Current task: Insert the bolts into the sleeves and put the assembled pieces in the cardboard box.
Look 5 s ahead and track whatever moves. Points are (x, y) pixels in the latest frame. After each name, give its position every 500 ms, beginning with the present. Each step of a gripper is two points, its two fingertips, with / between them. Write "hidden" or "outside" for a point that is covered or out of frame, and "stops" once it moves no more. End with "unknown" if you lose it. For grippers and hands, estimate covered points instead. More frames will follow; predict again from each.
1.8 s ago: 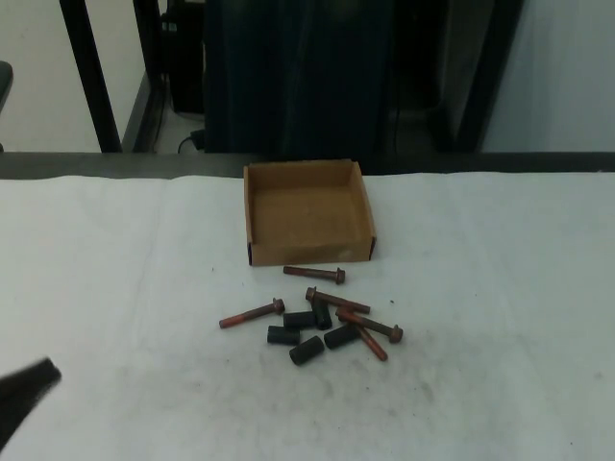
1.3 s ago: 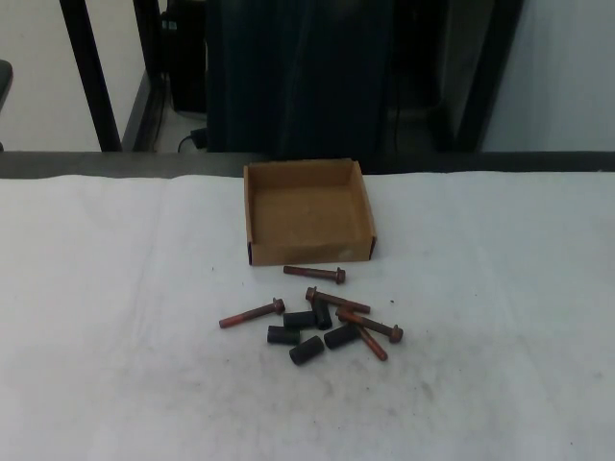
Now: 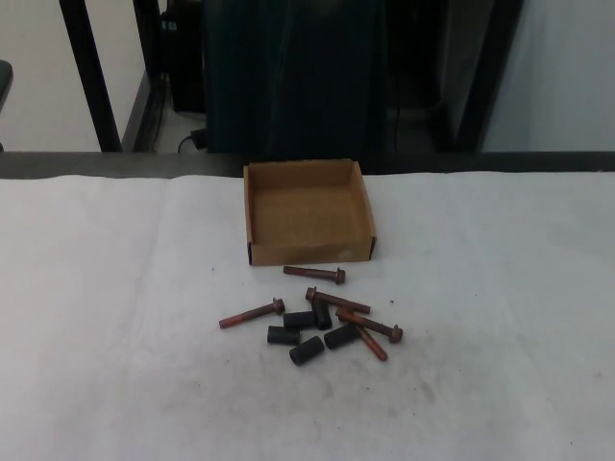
rusty bolt: (371, 326) (371, 326) (371, 326) (371, 326) (371, 326) (371, 326) (371, 326) (371, 320) (371, 312) (370, 308) (370, 304)
robot's left gripper: outside outside outside (43, 250)/(74, 258) (132, 316)/(159, 333) (142, 311)/(169, 328) (147, 294)/(174, 311) (147, 293)/(175, 310) (147, 293)/(175, 310) (147, 293)/(175, 310) (149, 285)/(177, 302)
robot's right gripper: outside outside outside (505, 214)/(538, 206) (415, 309)/(436, 290) (393, 322)/(404, 306) (380, 342)/(389, 326) (368, 344)/(375, 327) (369, 325)/(372, 318) (379, 331)/(379, 330) (359, 296)/(359, 295)

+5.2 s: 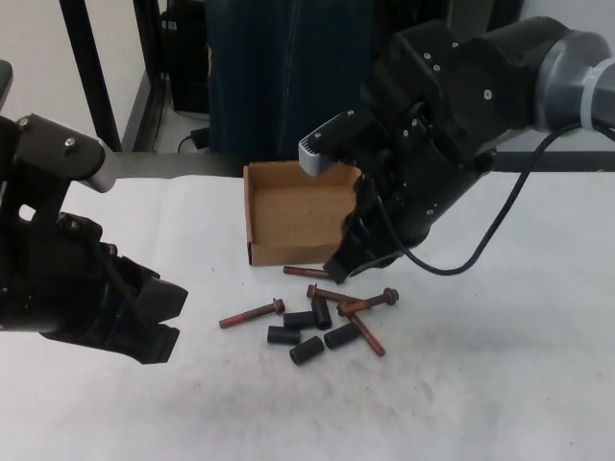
black cylindrical sleeve: (341, 335) (341, 335) (341, 335) (341, 335) (340, 335) (339, 335) (338, 335) (338, 335) (337, 336) (334, 339) (330, 342)
robot's right gripper: (349, 267)/(359, 256) (365, 298)/(378, 285) (365, 322)/(374, 314) (358, 328)/(368, 320) (365, 322)/(377, 311) (369, 329)/(380, 317) (367, 308)/(380, 294) (351, 294)/(365, 281) (365, 326)/(379, 313) (357, 324)/(371, 311) (351, 327)/(365, 314)

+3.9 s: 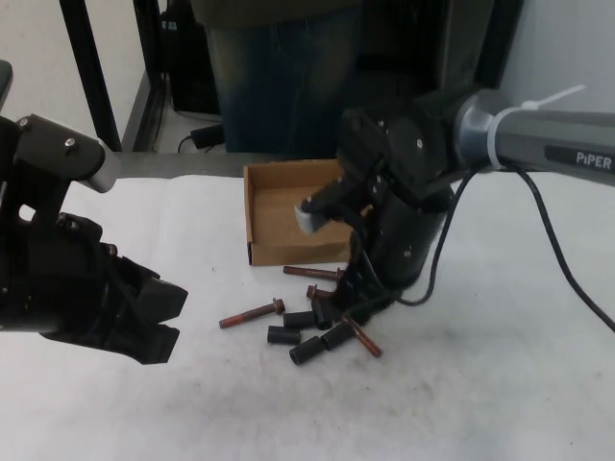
rusty bolt: (357, 332) (356, 332) (354, 331) (352, 330) (354, 332) (367, 336) (383, 212) (454, 149) (525, 87) (573, 57) (582, 72)
black cylindrical sleeve: (307, 350) (303, 352) (300, 354) (296, 356) (296, 356) (287, 364) (286, 367) hidden hidden hidden hidden
black cylindrical sleeve: (338, 335) (334, 338) (331, 342) (327, 345) (328, 345) (322, 364) stops
robot's left gripper: (149, 285)/(177, 302) (149, 285)/(177, 302) (149, 285)/(177, 302) (149, 285)/(177, 302) (149, 285)/(177, 302) (154, 287)/(181, 304) (192, 322)/(209, 352) (271, 349)/(279, 385) (261, 372)/(264, 407) (283, 369)/(284, 401) (292, 359)/(292, 389)
robot's right gripper: (356, 313)/(370, 300) (358, 322)/(371, 309) (354, 326)/(368, 313) (335, 330)/(348, 318) (339, 331)/(345, 325) (346, 347)/(352, 341) (347, 209)/(355, 203) (464, 65)/(475, 58) (549, 17)/(562, 9) (552, 25)/(565, 17) (561, 46)/(574, 38)

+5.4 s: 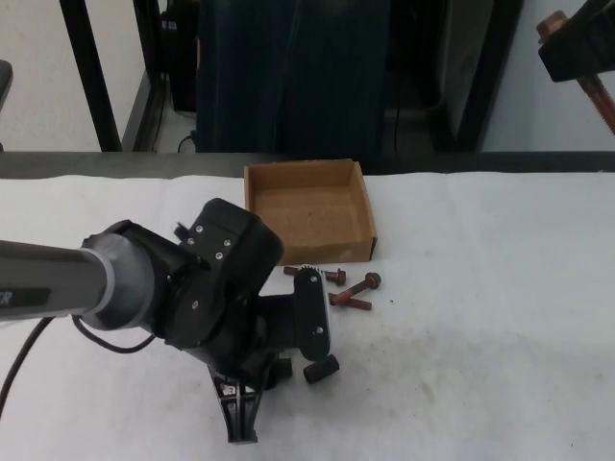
black cylindrical sleeve: (276, 368) (276, 367) (278, 366) (283, 307) hidden hidden hidden hidden hidden hidden hidden
robot's left gripper: (269, 355)/(270, 384) (271, 359)/(272, 387) (273, 367)/(275, 388) (276, 324)/(285, 345) (262, 214)/(281, 236) outside outside/(189, 6) outside outside outside outside
robot's right gripper: (562, 48)/(575, 41) (569, 59)/(582, 51) (569, 59)/(582, 51) (569, 59)/(582, 51) outside outside outside outside outside outside outside

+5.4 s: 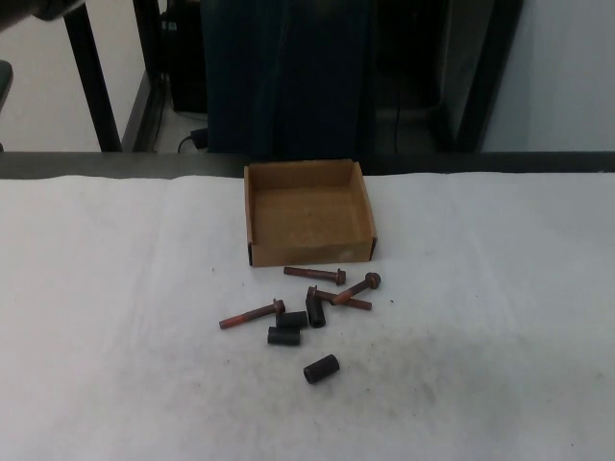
rusty bolt: hidden hidden hidden hidden hidden hidden (280, 75) (269, 93) (259, 126) (278, 173) (277, 193)
black cylindrical sleeve: hidden hidden hidden hidden hidden hidden (280, 81) (269, 95) (259, 124) (278, 169) (277, 188)
robot's left gripper: outside outside outside outside outside outside (243, 14)/(273, 24) (270, 116)/(295, 119) (257, 126)/(276, 126) (272, 186)/(288, 186) (274, 196)/(290, 195)

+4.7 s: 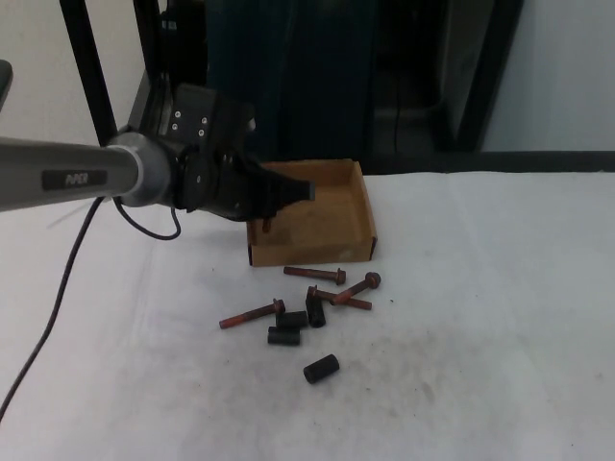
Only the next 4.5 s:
rusty bolt: (270, 199) (282, 189) (316, 221) (325, 228) (318, 227) stops
black cylindrical sleeve: (270, 194) (282, 183) (318, 218) (327, 226) (321, 223) stops
robot's left gripper: (267, 205)/(283, 205) (277, 193)/(294, 192) (276, 196)/(301, 193) (279, 99)/(308, 98) (255, 221)/(285, 236) (175, 401)/(203, 432) (216, 341)/(246, 367) (183, 244)/(218, 270) (136, 174)/(172, 201) (123, 149)/(160, 176)
robot's right gripper: outside outside outside outside (513, 134)/(513, 134) (431, 304)/(431, 304) (382, 382)/(382, 382) (347, 384)/(371, 420) (299, 344)/(323, 385) (321, 332)/(354, 367)

